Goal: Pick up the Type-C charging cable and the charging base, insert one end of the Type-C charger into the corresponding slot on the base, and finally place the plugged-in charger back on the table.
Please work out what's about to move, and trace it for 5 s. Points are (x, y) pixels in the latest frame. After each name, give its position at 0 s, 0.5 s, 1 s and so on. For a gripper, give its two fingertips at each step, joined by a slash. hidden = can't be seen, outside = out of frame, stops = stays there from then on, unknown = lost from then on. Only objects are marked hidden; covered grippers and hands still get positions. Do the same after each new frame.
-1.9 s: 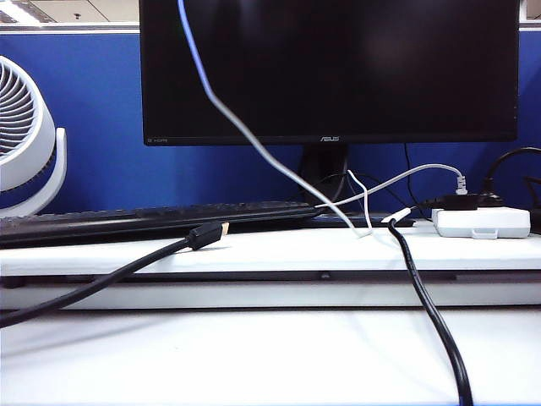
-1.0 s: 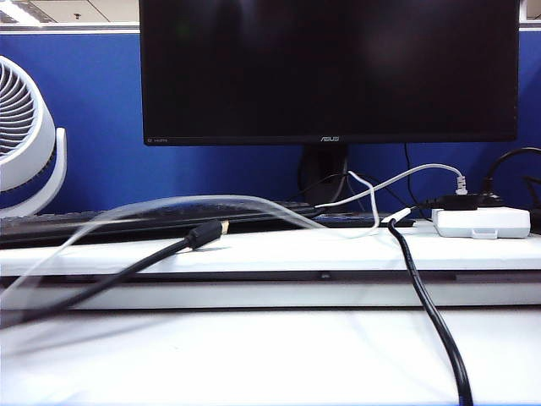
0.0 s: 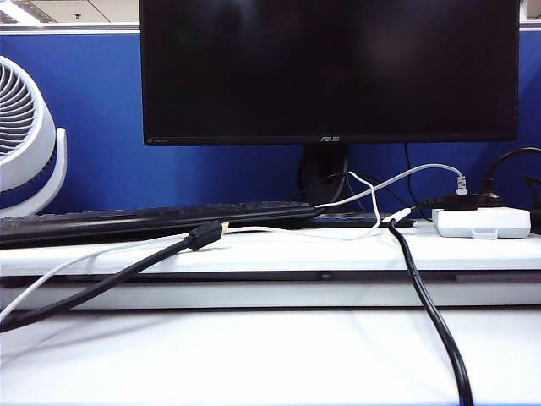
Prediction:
robot's left gripper: outside outside (144, 61)/(154, 47) (148, 61)/(159, 47) (161, 55)/(171, 40) (163, 53)/(173, 39) (165, 50)/(175, 35) (118, 69)/(130, 54) (60, 241)/(112, 214) (34, 304)/(89, 281) (85, 291)/(88, 289)
robot's right gripper: outside outside outside outside outside (338, 15)/outside outside outside stops

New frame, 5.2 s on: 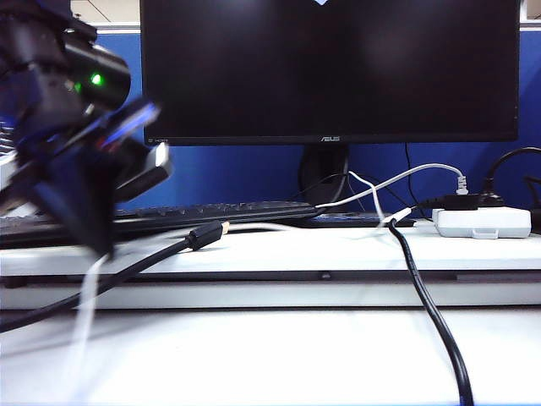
white Type-C charging cable: (211, 237) (272, 179) (262, 165) (257, 152) (258, 181) (256, 184) (246, 205) stops
robot's left gripper: (105, 279)/(108, 277) (198, 132)/(200, 130) (174, 126)/(176, 125) (168, 98)/(171, 97) (166, 160)/(169, 159) (158, 163)/(162, 162) (158, 158)/(180, 150) (227, 166)/(246, 156) (229, 212)/(247, 211) (237, 230)/(255, 229) (237, 253)/(257, 253)

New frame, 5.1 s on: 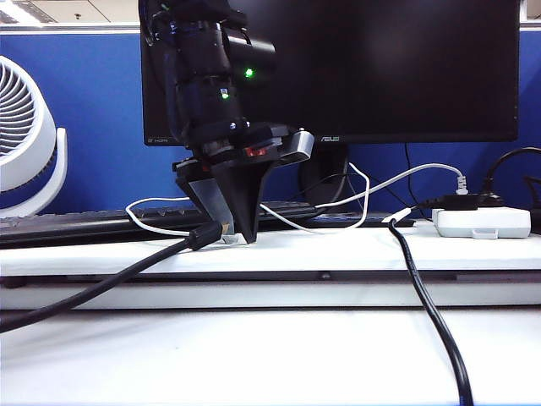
white Type-C charging cable: (245, 207) (245, 207) (243, 190) (237, 156) (276, 147) (308, 137) (296, 142) (308, 130) (311, 128) (316, 124) (316, 124)
robot's left gripper: (238, 253)/(258, 253) (248, 253)/(250, 253) (280, 171)/(283, 170) outside outside outside outside outside outside outside outside

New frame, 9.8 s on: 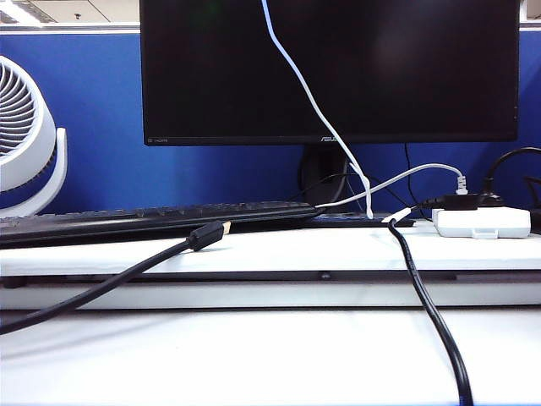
white Type-C charging cable: (323, 118) (325, 116) (325, 116) (325, 116) (324, 117) (325, 116) (328, 115) (330, 113) (329, 113) (328, 114) (332, 112)

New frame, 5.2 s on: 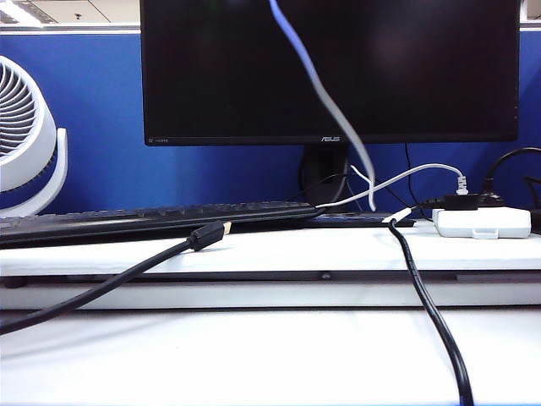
white Type-C charging cable: (335, 111) (326, 118) (299, 142) (269, 166) (243, 171) (237, 166) (247, 185) (253, 198) stops
white charging base with prongs: hidden hidden hidden hidden (343, 62) (323, 53) (335, 142) (334, 201) (331, 220) stops
robot's right gripper: outside outside outside outside (348, 81)/(339, 72) (306, 38)/(324, 62) (326, 155)/(346, 158) (318, 222)/(337, 221) (310, 185)/(337, 184) (351, 8)/(354, 9) outside

